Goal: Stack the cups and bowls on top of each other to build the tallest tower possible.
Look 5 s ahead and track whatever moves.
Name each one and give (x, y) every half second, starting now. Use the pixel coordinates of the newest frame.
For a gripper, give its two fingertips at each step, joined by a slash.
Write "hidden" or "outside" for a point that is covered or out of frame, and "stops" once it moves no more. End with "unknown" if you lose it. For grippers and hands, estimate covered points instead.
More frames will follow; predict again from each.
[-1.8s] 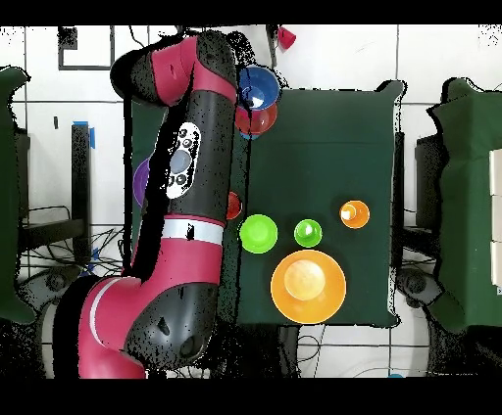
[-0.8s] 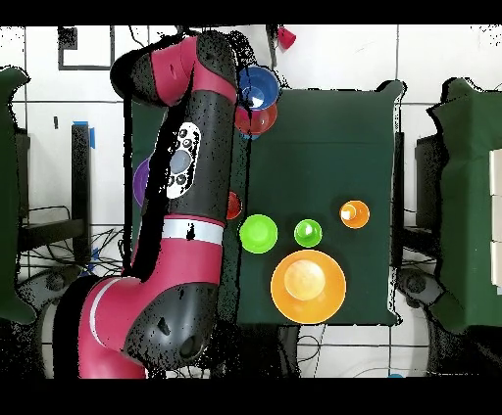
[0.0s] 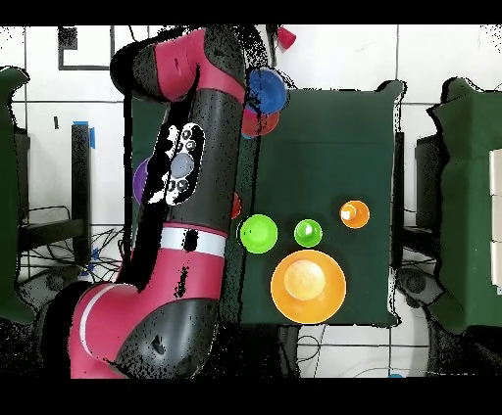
dark blue bowl: (264, 91) (296, 66) (338, 57) (350, 47) (340, 44) (331, 48) (328, 59) (331, 67) (335, 70) stops
red-orange bowl: (258, 116) (275, 67) hidden hidden (209, 61) (201, 55) (197, 49) stops
pink cup: (250, 107) (291, 72) hidden hidden hidden hidden hidden hidden hidden hidden hidden
light blue cup: (252, 125) (262, 117) (271, 126) hidden (271, 125) (269, 124) stops
gripper: (243, 89)/(255, 98) (244, 68)/(257, 79) (251, 64)/(265, 76) (260, 48)/(273, 61) (283, 68)/(295, 78) (288, 89)/(300, 96) (298, 102)/(311, 109) (307, 95)/(320, 102) (316, 98)/(329, 104) (309, 101)/(322, 107) (297, 101)/(310, 106)

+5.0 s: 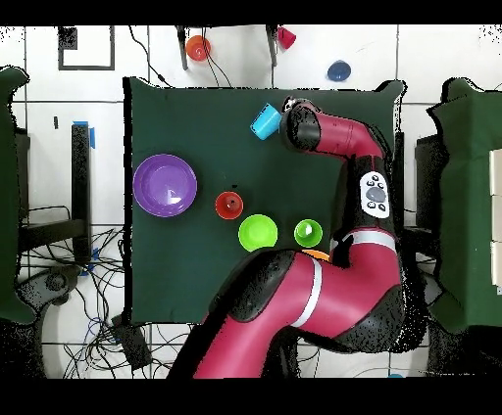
dark blue bowl: (339, 70) (343, 70) (348, 68) (352, 60) (352, 51) (350, 45) (348, 44) (349, 44) (352, 48) (354, 55) (353, 62)
gripper: (296, 101)/(309, 106) (298, 94)/(311, 100) (301, 89)/(314, 94) (298, 90)/(311, 96) (286, 102)/(301, 106) (282, 126)/(298, 130) (281, 140)/(299, 144) (276, 149)/(294, 151) (263, 161)/(280, 163) (265, 176)/(281, 179) (258, 178)/(274, 182)

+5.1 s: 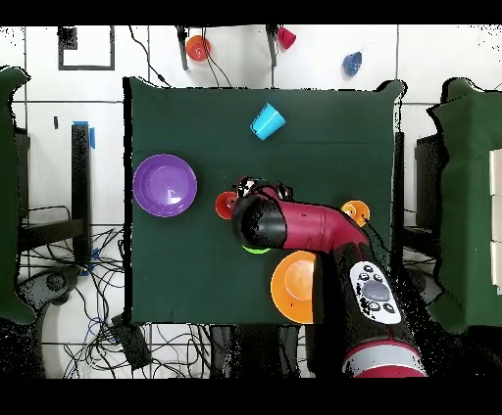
dark blue bowl: (352, 63) (352, 66) (352, 64) (353, 59) (354, 54) (353, 49) (352, 48) (353, 49) (354, 52) (354, 56) (354, 60)
gripper: (258, 178)/(274, 182) (248, 179)/(263, 184) (239, 178)/(254, 183) (239, 177)/(254, 182) (238, 192)/(252, 196) (238, 192)/(251, 196) (236, 190)/(250, 195) (244, 182)/(258, 186) (252, 185)/(266, 190) (254, 191)/(269, 196) (252, 196)/(267, 200)

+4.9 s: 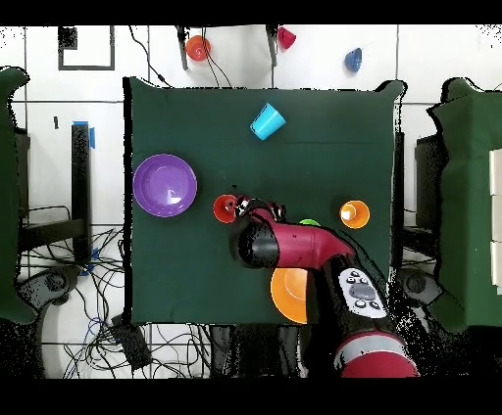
gripper: (252, 196)/(267, 200) (240, 197)/(255, 200) (243, 189)/(258, 192) (247, 186)/(262, 189) (251, 191)/(266, 194) (250, 190)/(264, 194) (250, 181)/(265, 185) (254, 175)/(269, 179) (252, 174)/(267, 177) (239, 175)/(254, 179) (231, 177)/(245, 180)

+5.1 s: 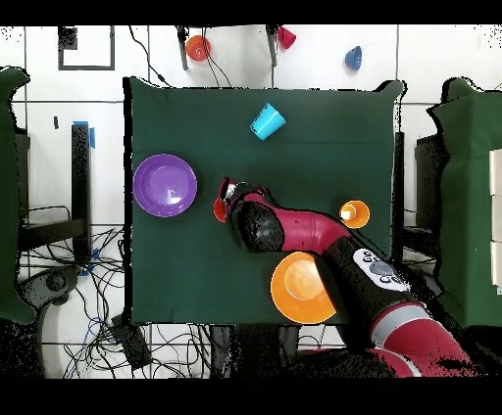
gripper: (230, 177)/(245, 181) (238, 175)/(252, 179) (236, 178)/(251, 181) (241, 184)/(257, 187) (234, 203)/(251, 206) (242, 192)/(259, 196) (253, 187)/(270, 191) (259, 186)/(276, 191) (250, 193)/(266, 197) (237, 201)/(253, 204) (220, 204)/(237, 206)

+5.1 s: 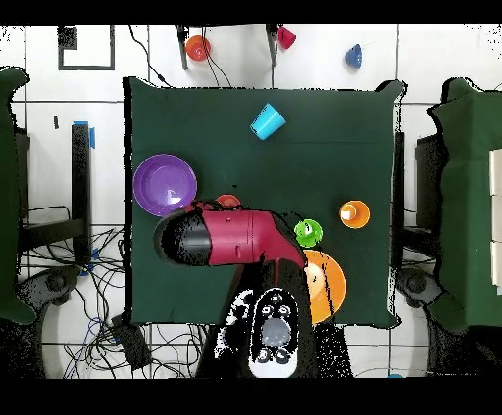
gripper: (219, 205)/(236, 207) (226, 206)/(242, 209) (240, 204)/(256, 208) (247, 209)/(261, 213) (252, 207)/(266, 211) (250, 201)/(264, 205) (227, 198)/(242, 202) (213, 197)/(229, 201) (213, 204)/(227, 208) (217, 207)/(231, 212) (216, 214)/(229, 219)

